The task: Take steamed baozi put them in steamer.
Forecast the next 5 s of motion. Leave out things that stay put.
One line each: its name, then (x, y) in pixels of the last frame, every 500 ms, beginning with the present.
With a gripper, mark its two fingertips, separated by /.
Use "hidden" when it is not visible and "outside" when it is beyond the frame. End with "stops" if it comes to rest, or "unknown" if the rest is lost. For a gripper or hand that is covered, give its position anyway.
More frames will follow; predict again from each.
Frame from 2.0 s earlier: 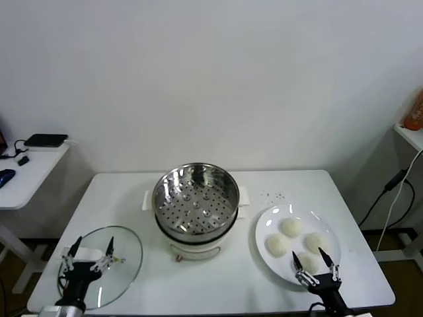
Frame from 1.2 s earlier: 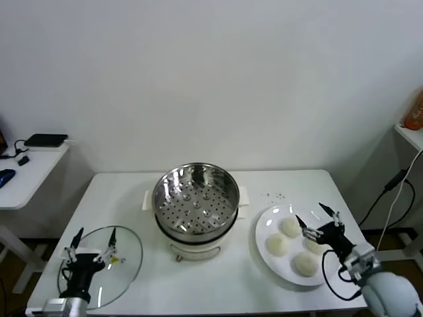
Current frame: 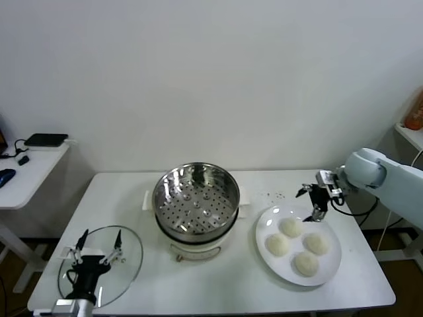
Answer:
white baozi: (291, 227) (291, 227) (291, 227) (290, 227) (289, 220) (287, 212) (274, 188) (242, 163) (220, 161) (205, 175) (200, 182)
robot's left gripper: (88, 226)/(120, 226) (86, 226)/(118, 226) (84, 228)/(116, 228) (84, 229)/(116, 229) (84, 230)/(116, 230) (83, 231)/(115, 230) (84, 231)/(116, 231) (83, 230)/(115, 230) (80, 228)/(113, 228) (78, 231)/(111, 231) (76, 233)/(109, 233)
robot's right gripper: (301, 200)/(308, 223) (297, 204)/(305, 226) (290, 212)/(298, 233) (288, 215)/(296, 236) (289, 216)/(295, 234) (283, 203)/(291, 221) (263, 166)/(275, 182) (226, 145)/(242, 159) (198, 159)/(216, 167) (191, 174)/(211, 179) (190, 179)/(209, 183)

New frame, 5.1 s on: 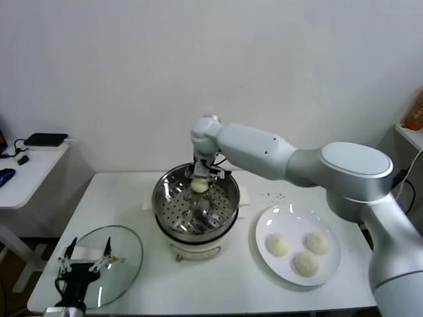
robot's left gripper: (76, 234)/(109, 234) (76, 235)/(109, 235) (76, 236)/(109, 236) (79, 234)/(112, 234) (84, 231)/(117, 232) (83, 232)/(116, 232) (84, 234)/(117, 235) stops
robot's right gripper: (190, 179)/(209, 183) (190, 179)/(211, 184) (193, 173)/(216, 179) (217, 153)/(238, 168) (276, 168)/(287, 191) (287, 202)/(294, 226) (282, 223)/(288, 247) (279, 228)/(285, 252) (276, 230)/(283, 254) (276, 234)/(281, 252) (278, 230)/(283, 248)

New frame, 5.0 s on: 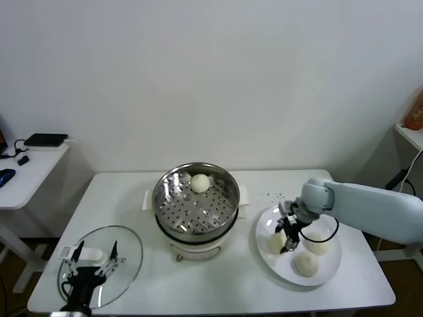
white baozi: (278, 242) (276, 214) (254, 180) (214, 172) (187, 185) (177, 197) (175, 202) stops
robot's right gripper: (278, 230)/(283, 248) (275, 198)/(280, 217) (247, 164)/(250, 183) (204, 163)/(207, 181) (182, 178)/(185, 197) (176, 189)/(179, 207) (174, 190)/(177, 212) (183, 183)/(187, 205) (232, 167)/(241, 189) (284, 197)/(298, 221) (301, 224)/(316, 249)

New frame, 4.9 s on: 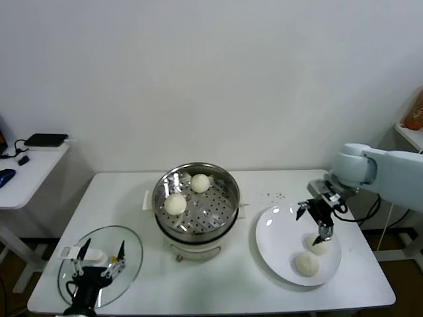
white baozi: (306, 264) (306, 264) (306, 264) (306, 264) (306, 264) (304, 259) (296, 235) (273, 201) (240, 182) (220, 193) (203, 212)
robot's left gripper: (90, 235)/(124, 237) (91, 237)/(124, 238) (90, 237)/(122, 238) (89, 236)/(122, 236) (89, 235)/(122, 235) (90, 235)/(123, 235) (90, 238)/(123, 238) (89, 241)/(121, 241) stops
robot's right gripper: (300, 221)/(315, 246) (302, 238)/(317, 263) (303, 245)/(317, 270) (302, 248)/(317, 273) (302, 250)/(316, 274) (302, 251)/(313, 270) (287, 224)/(302, 242) (265, 185)/(286, 195) (228, 172)/(251, 175) (196, 192)/(218, 192) (184, 210)/(207, 209)

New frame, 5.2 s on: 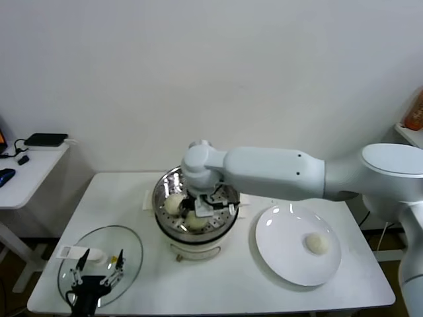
white baozi: (317, 243) (317, 243) (317, 243) (317, 243) (317, 243) (317, 243) (317, 243) (317, 243) (317, 243) (317, 242) (307, 228)
robot's left gripper: (89, 245)/(122, 245) (90, 245)/(122, 245) (90, 245)/(123, 245) (92, 239)/(125, 240) (98, 234)/(131, 237) (103, 233)/(135, 236) (102, 236)/(134, 238) stops
robot's right gripper: (185, 215)/(207, 214) (182, 221)/(207, 219) (184, 215)/(211, 214) (209, 184)/(235, 194) (276, 168)/(293, 189) (316, 200)/(328, 225) (325, 220)/(336, 245) (319, 227)/(328, 250) (315, 230)/(323, 253) (315, 232)/(322, 251) (306, 219)/(311, 238)

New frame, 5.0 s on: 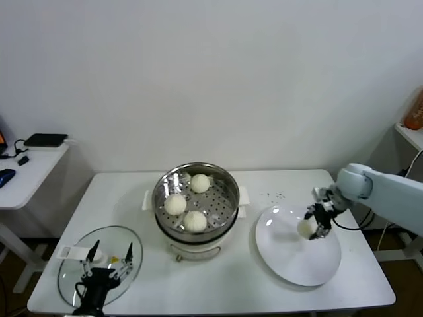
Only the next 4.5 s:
white baozi: (307, 228) (282, 189) (257, 188) (233, 188) (218, 189) (218, 194) (218, 198) stops
robot's right gripper: (306, 219)/(311, 238) (280, 181)/(286, 199) (249, 165)/(255, 183) (223, 173)/(229, 191) (218, 182)/(223, 199) (218, 188)/(223, 204) (216, 190)/(222, 208) (214, 183)/(220, 204) (213, 165)/(218, 188) (233, 156)/(233, 182)

